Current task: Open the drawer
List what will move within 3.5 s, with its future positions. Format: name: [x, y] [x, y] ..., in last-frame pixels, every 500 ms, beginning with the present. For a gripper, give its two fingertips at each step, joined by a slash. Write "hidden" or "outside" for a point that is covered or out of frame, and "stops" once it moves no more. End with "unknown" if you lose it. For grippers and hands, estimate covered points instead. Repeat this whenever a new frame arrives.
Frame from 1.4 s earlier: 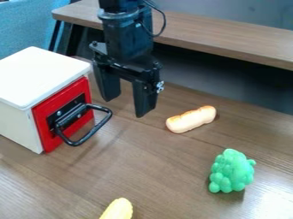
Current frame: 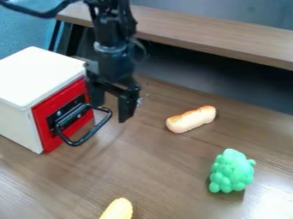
wooden drawer with red front and black handle: [40, 105] [41, 105] [41, 105] [49, 107] [66, 113] [85, 120] [89, 121] [89, 121]
black robot gripper: [98, 106]/[125, 120] [97, 121]/[122, 135] [96, 137]/[120, 150] [103, 143]/[127, 158] [122, 147]/[146, 164] [144, 155]/[166, 174] [137, 150]/[161, 174] [127, 125]/[153, 145]

